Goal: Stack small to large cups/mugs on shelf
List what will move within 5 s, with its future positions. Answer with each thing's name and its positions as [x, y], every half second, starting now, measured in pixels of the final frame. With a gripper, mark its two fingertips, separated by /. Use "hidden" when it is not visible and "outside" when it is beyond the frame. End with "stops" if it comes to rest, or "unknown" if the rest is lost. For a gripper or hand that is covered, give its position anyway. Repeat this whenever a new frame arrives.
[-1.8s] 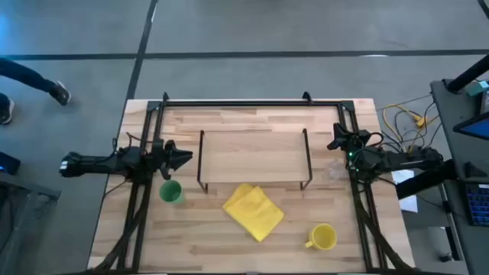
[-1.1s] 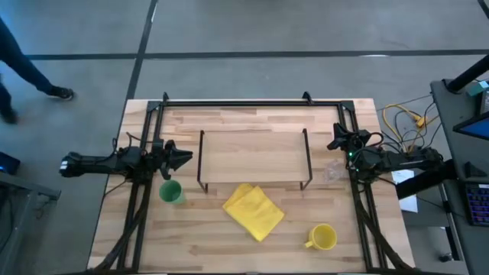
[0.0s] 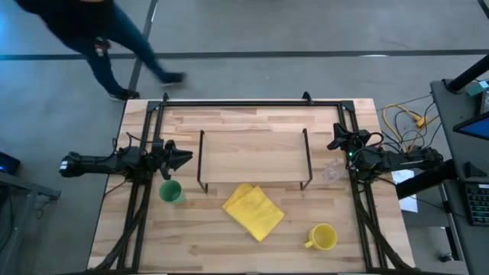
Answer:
robot's left gripper: [192, 155]/[192, 158] [192, 155]/[192, 158] [192, 154]/[192, 156] [189, 143]/[189, 145] [191, 129]/[193, 133] [202, 119]/[204, 124] [221, 121]/[223, 126] [221, 112]/[223, 118] [210, 100]/[216, 109] [200, 137]/[203, 145] [173, 180]/[178, 185]
robot's right gripper: [335, 124]/[337, 123] [333, 124]/[335, 124] [323, 131]/[324, 130] [334, 123]/[334, 122] [326, 121]/[327, 119] [313, 121]/[314, 119] [310, 132]/[311, 130] [318, 125]/[319, 122] [321, 127]/[323, 121] stops

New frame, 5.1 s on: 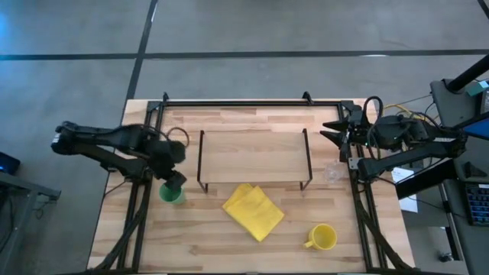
green cup: [172, 192] [172, 192] [172, 192] [173, 193] [182, 197] [198, 198] [212, 177] [219, 160] [219, 158] [218, 155] [213, 152]
robot's left gripper: [174, 183]/[180, 188] [175, 193]/[182, 199] [179, 191]/[185, 197] [181, 194]/[182, 194] [186, 198]/[186, 198] [197, 195]/[197, 195] [213, 183]/[213, 183] [216, 155]/[216, 155] [217, 153]/[217, 153] [213, 153]/[213, 153] [210, 154]/[210, 154]

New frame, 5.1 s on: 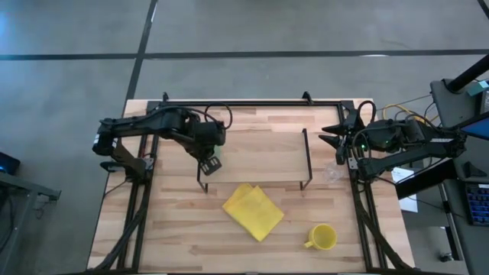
green cup: [212, 151] [210, 151] [214, 160] [213, 160] [214, 160] [217, 161] stops
robot's left gripper: [210, 155]/[210, 155] [208, 158]/[208, 158] [209, 158]/[209, 158] [209, 158]/[209, 158] [212, 158]/[212, 158] [215, 156]/[216, 159] [222, 155]/[224, 158] [223, 155]/[225, 158] [221, 156]/[223, 158] [219, 157]/[219, 157] [219, 155]/[219, 155]

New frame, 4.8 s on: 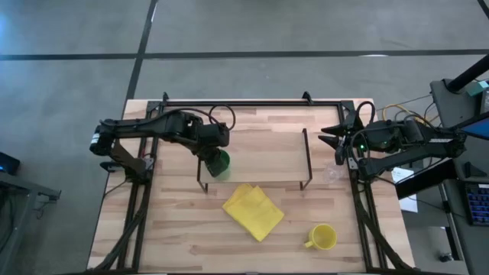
yellow mug: [322, 237] [322, 237] [322, 237] [322, 237] [322, 237] [322, 237] [322, 237] [322, 237] [317, 239] [302, 208] [281, 173]
robot's left gripper: [219, 156]/[219, 156] [219, 152]/[219, 152] [219, 147]/[219, 147] [221, 152]/[221, 152] [238, 147]/[238, 147] [251, 149]/[251, 151] [256, 147]/[256, 152] [251, 142]/[252, 148] [245, 139]/[245, 144] stops
robot's right gripper: [319, 136]/[321, 131] [319, 136]/[321, 131] [319, 136]/[321, 131] [319, 136]/[321, 131] [319, 144]/[320, 138] [322, 188]/[322, 184] [333, 222]/[334, 217] [321, 229]/[322, 224] [321, 230]/[322, 229] [309, 205]/[309, 205] [287, 151]/[287, 151]

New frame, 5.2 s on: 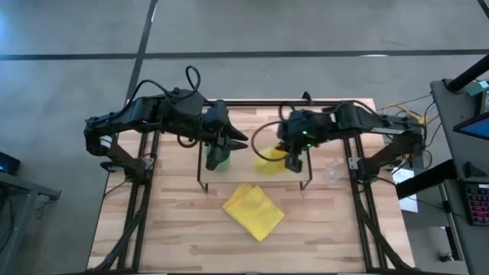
yellow mug: [271, 161] [261, 165] [257, 160] stops
robot's left gripper: [247, 139]/[247, 145] [232, 125]/[233, 130] stops
robot's right gripper: [277, 149]/[277, 148] [265, 152]/[265, 152] [259, 148]/[259, 148] [258, 147]/[259, 144] [257, 147]/[257, 143] [250, 143]/[251, 140] [282, 139]/[283, 136] [309, 139]/[310, 137] [323, 146]/[325, 144] [324, 155]/[325, 152] [326, 166]/[329, 163]

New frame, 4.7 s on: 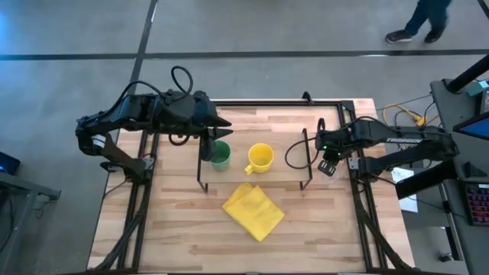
clear plastic cup: [334, 171] [334, 171] [334, 171] hidden hidden hidden hidden hidden [313, 142] hidden hidden
robot's right gripper: [325, 159]/[326, 157] [326, 167]/[330, 164] [332, 173]/[336, 170] [325, 180]/[328, 177] [328, 177]/[331, 174] [331, 178]/[331, 178] [323, 172]/[323, 172] [326, 154]/[326, 154] [306, 149]/[306, 149] [300, 161]/[300, 161] [299, 161]/[299, 161]

